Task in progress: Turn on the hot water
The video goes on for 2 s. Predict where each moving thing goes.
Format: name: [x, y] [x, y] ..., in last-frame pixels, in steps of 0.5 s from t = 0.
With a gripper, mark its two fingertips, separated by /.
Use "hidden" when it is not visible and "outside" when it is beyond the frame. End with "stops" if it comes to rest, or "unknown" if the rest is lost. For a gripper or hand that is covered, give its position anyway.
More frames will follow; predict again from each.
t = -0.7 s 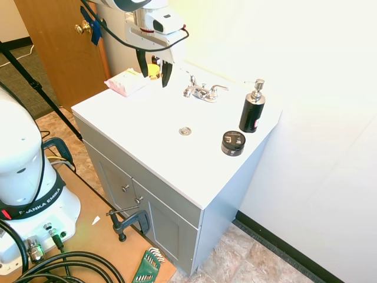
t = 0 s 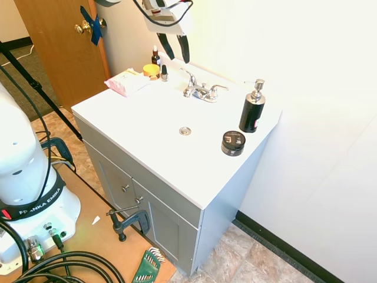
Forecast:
gripper: [185, 60]/[171, 57] [193, 57]/[182, 56] [194, 60]/[184, 58] [194, 67]/[184, 64] [193, 78]/[184, 75]

